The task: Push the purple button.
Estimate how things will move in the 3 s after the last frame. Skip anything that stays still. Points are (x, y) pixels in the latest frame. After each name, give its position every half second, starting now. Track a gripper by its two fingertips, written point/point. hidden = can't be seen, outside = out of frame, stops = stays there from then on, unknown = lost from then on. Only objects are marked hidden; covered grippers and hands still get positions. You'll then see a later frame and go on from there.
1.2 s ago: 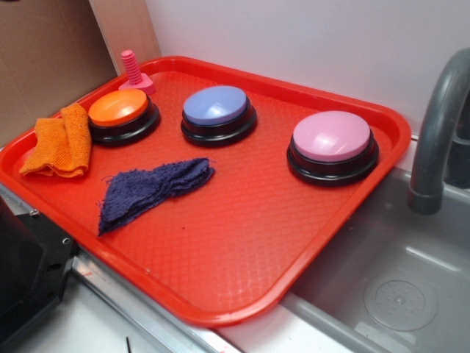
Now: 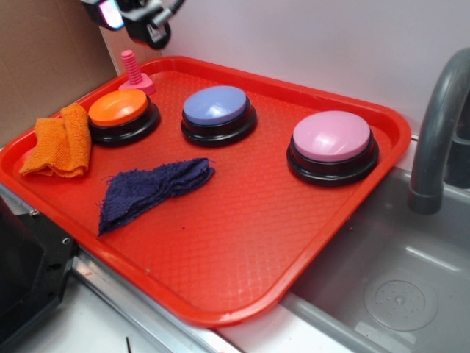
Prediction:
robot's right gripper: (129, 31)/(164, 45) (174, 77)/(204, 97) (195, 100)/(222, 123) (199, 101)/(225, 124) (195, 96)/(221, 120) (185, 83)/(211, 106) (176, 61)/(203, 85)

